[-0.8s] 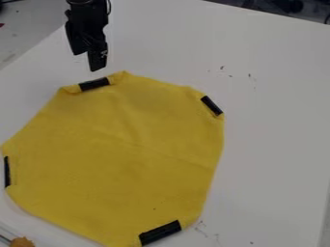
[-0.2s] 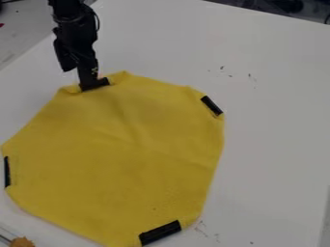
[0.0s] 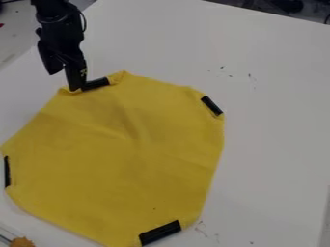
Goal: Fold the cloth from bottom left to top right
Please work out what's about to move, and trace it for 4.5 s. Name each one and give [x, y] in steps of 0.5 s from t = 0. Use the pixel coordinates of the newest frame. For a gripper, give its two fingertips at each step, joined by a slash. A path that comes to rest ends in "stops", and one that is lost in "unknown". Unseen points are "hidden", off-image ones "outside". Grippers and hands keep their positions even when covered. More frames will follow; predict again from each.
yellow cloth with black taped corners: [119, 157] [119, 157] [119, 157] [119, 157] [117, 157] [109, 159] [117, 157] [129, 155] [136, 154] [141, 153]
black robot gripper: [55, 73]/[76, 89] [20, 121]/[51, 135] [0, 156]/[27, 169] [0, 174]/[14, 182] [0, 184]/[6, 187] [0, 175]/[2, 177] [28, 148]/[32, 149] [70, 142]/[76, 143] [94, 136]/[112, 138] [108, 127]/[140, 133]

